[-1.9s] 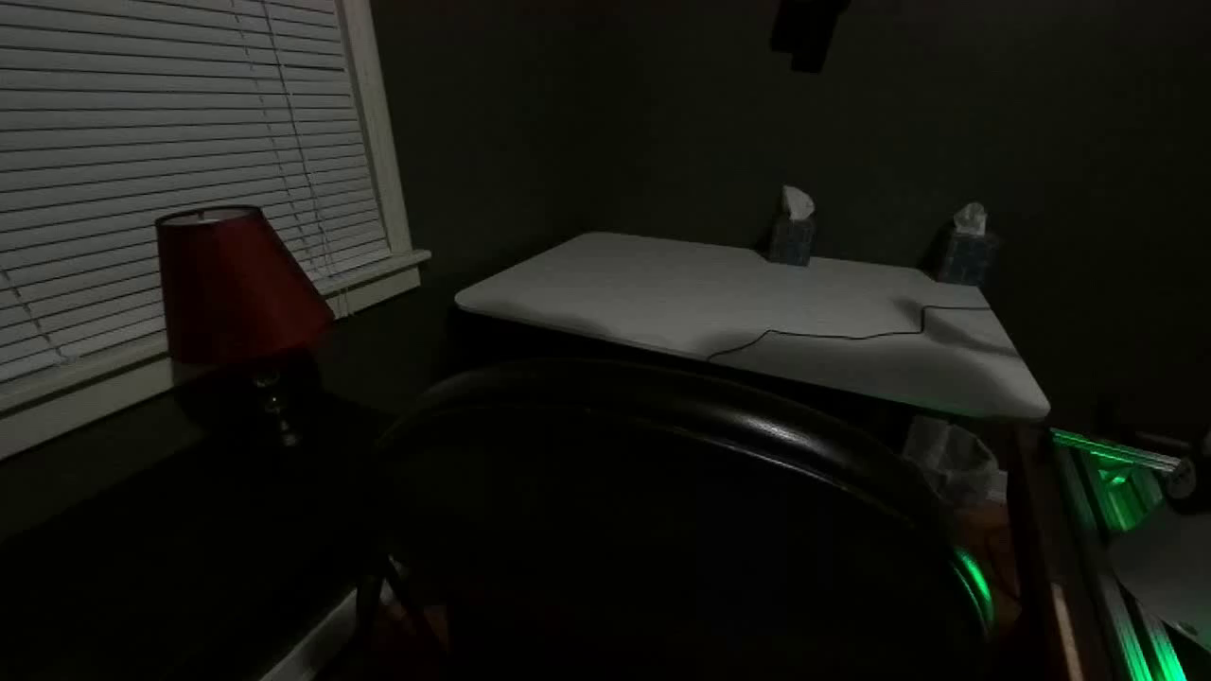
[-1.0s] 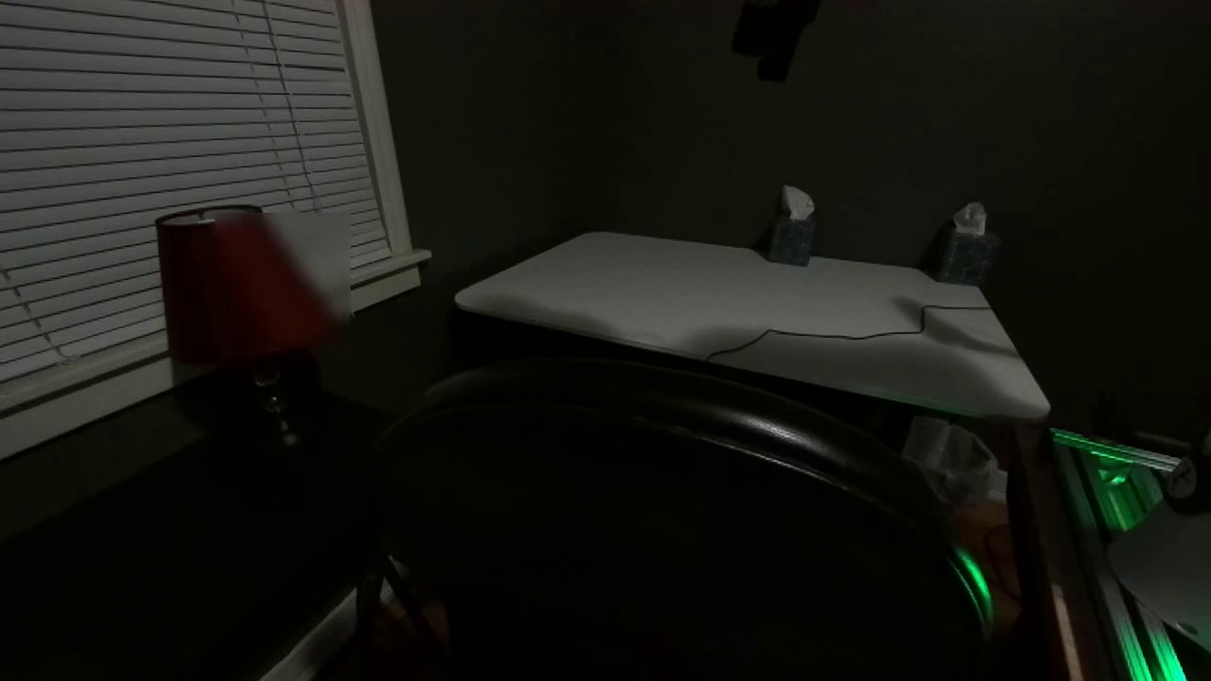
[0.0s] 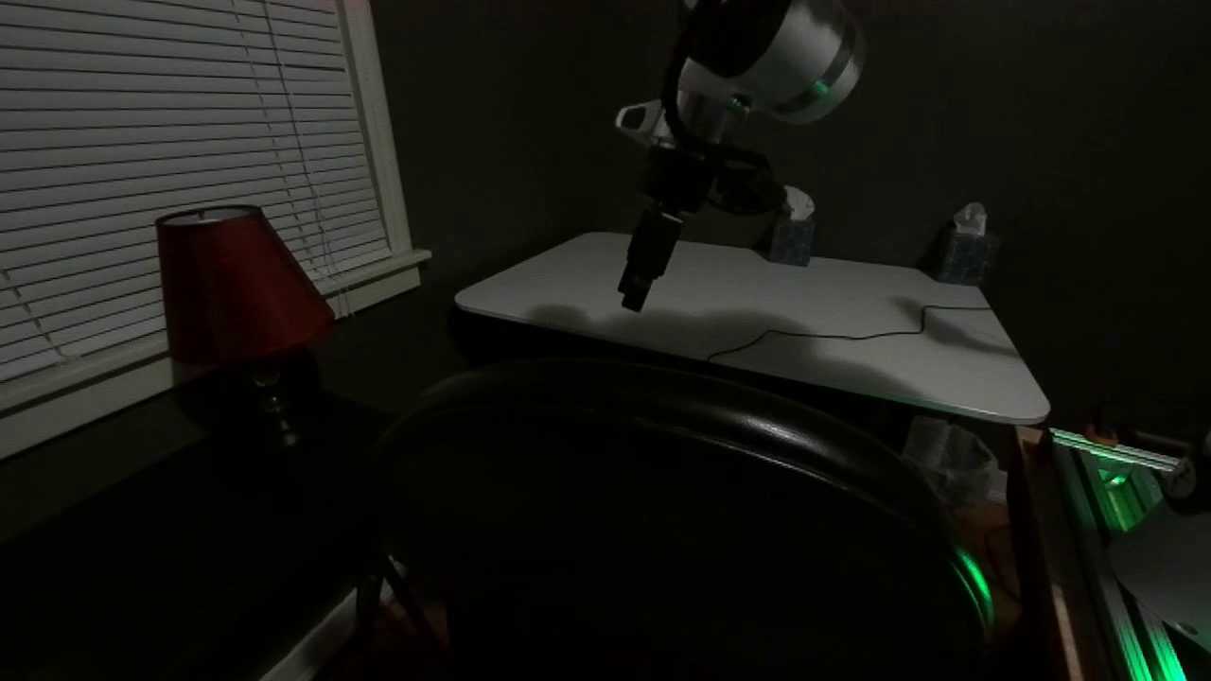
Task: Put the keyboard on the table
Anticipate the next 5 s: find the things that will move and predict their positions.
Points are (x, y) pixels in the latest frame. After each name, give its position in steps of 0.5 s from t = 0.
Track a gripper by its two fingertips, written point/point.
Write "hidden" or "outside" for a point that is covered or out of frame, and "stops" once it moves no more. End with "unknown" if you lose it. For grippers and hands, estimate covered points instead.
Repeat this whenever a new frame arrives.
gripper: (625, 293)/(631, 308) (619, 303)/(626, 318) (609, 309)/(614, 323) (606, 364)/(614, 379) (619, 395)/(622, 408) (617, 395)/(618, 408) (611, 401)/(614, 414) (606, 438)/(615, 449) (603, 462)/(615, 472) (582, 460)/(594, 472) (577, 461)/(589, 474)

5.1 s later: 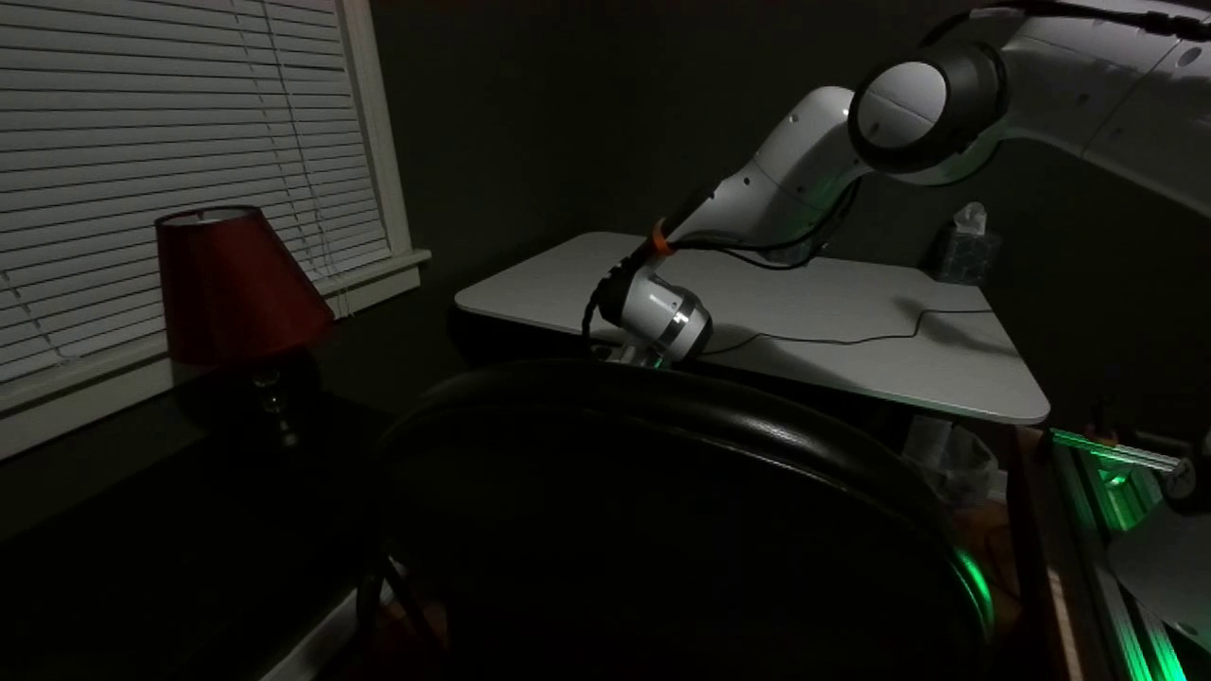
black keyboard: hidden hidden hidden hidden hidden hidden hidden hidden (590, 267) (660, 264) (700, 281)
gripper: (573, 464)/(585, 477) (565, 482)/(579, 494) (571, 482)/(591, 480) (574, 480)/(588, 475) (573, 484)/(578, 482) (560, 461)/(565, 460) (533, 366)/(537, 365) (542, 281)/(546, 279) (584, 236)/(586, 233) (647, 216)/(650, 209) (670, 245)/(671, 239)

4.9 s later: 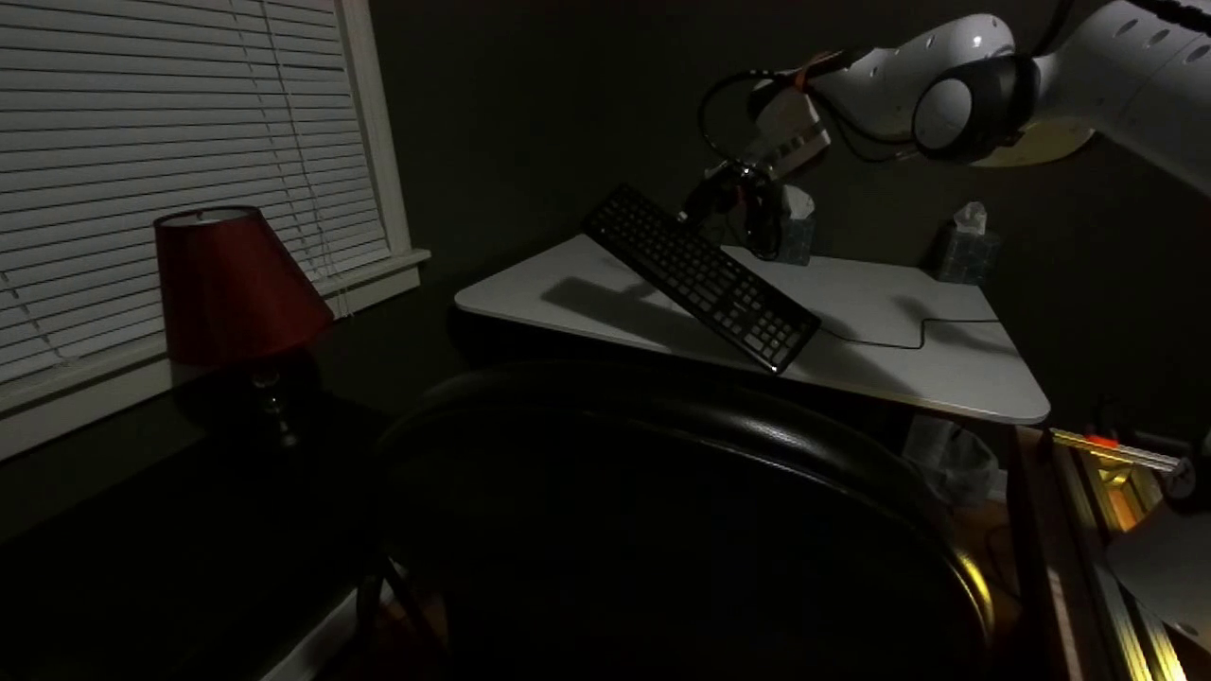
black keyboard: (700, 280) (700, 285) (719, 300) (735, 313) (748, 317) (757, 300) (768, 282) (791, 286) (807, 304) (810, 314) (810, 323)
gripper: (670, 239)/(671, 232) (669, 246)/(669, 241) (682, 264)/(681, 260) (695, 282)/(694, 279) (703, 287)/(702, 284) (714, 263)/(713, 260) (723, 244)/(721, 240) (746, 250)/(744, 249) (759, 274)/(757, 273) (763, 288)/(762, 288) (765, 290)/(763, 288)

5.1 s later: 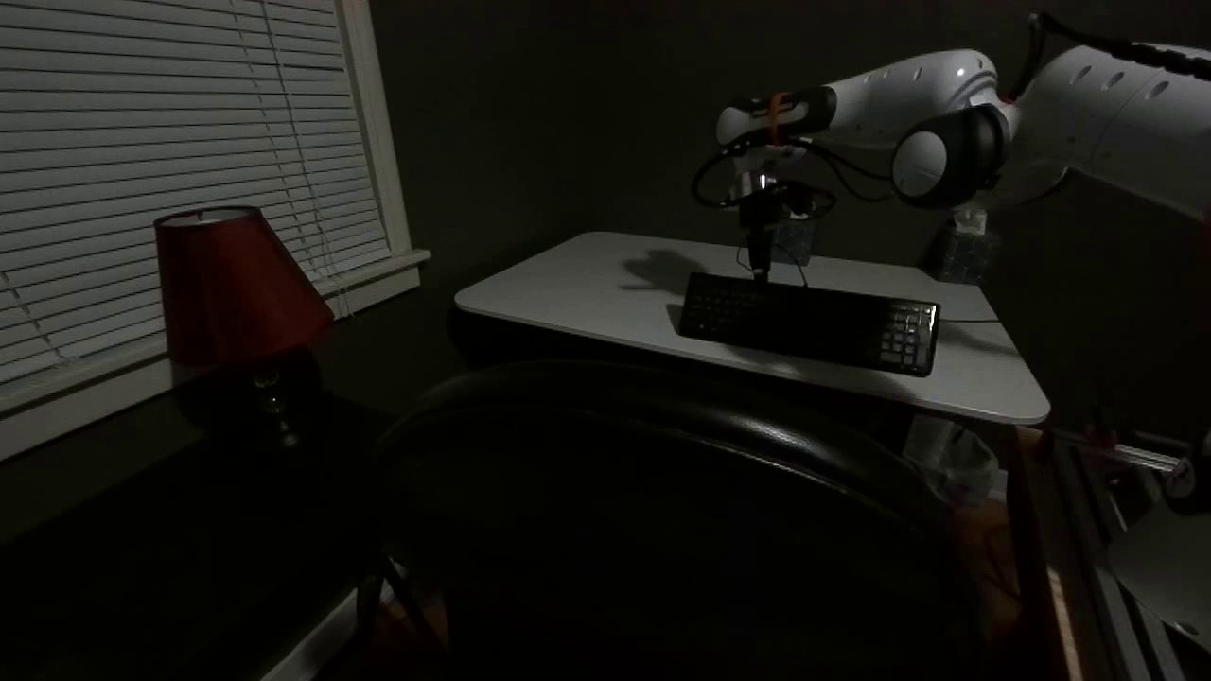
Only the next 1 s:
gripper: (766, 290)/(763, 288) (766, 286)/(760, 284) (714, 246)/(710, 242)

